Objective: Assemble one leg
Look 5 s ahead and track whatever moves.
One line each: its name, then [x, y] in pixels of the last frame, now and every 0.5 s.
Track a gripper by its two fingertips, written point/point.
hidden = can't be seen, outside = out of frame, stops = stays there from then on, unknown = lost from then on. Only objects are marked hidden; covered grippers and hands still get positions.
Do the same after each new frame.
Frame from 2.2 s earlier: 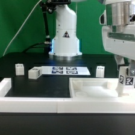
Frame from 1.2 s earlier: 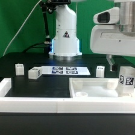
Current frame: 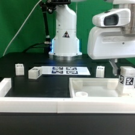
white table leg with tags: [127, 82] [127, 81] [125, 82] [126, 82] [125, 82] [125, 82] [125, 82] [125, 82] [124, 82] stops
white square tabletop: [99, 89] [99, 89] [99, 89] [99, 89] [99, 89] [99, 89] [99, 89] [99, 89] [98, 89] stops
gripper: [119, 75]/outside [121, 74]/[133, 74] [121, 74]/[132, 76] [124, 74]/[130, 77] [120, 72]/[134, 78] [116, 70]/outside [112, 72]/outside [110, 74]/[134, 74] [113, 74]/[131, 74] [117, 74]/[129, 75] [119, 73]/[130, 76]

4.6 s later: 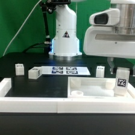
white table leg with tags: [122, 82] [124, 82] [124, 83] [125, 83] [125, 83] [125, 83] [125, 83] [124, 83] [122, 83] [124, 83] [126, 83]
white square tabletop: [96, 89] [97, 89] [98, 89] [98, 89] [98, 89] [98, 89] [98, 89] [97, 89] [96, 89] [98, 89] [99, 89]
gripper: [117, 74]/[129, 75] [120, 73]/[130, 76] [123, 73]/[128, 77] [117, 72]/outside [114, 73]/outside [112, 76]/outside [111, 77]/outside [117, 77]/[130, 76] [116, 77]/[128, 78] [120, 77]/[130, 79] [124, 76]/[129, 80]

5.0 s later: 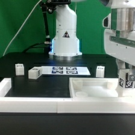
gripper: [124, 76]/[129, 80] [124, 76]/[129, 81] [121, 74]/outside [118, 75]/outside [113, 77]/outside [114, 77]/outside [120, 77]/[132, 78] [121, 77]/[132, 80] [122, 77]/[129, 80] [123, 77]/[128, 81] [121, 76]/[134, 83]

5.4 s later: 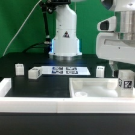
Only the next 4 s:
gripper: [119, 77]/outside [116, 77]/outside [114, 79]/outside [121, 79]/[132, 79] [120, 79]/[132, 80] [120, 78]/[130, 81] [121, 78]/[127, 81] [123, 77]/[124, 80] [123, 76]/[125, 82]

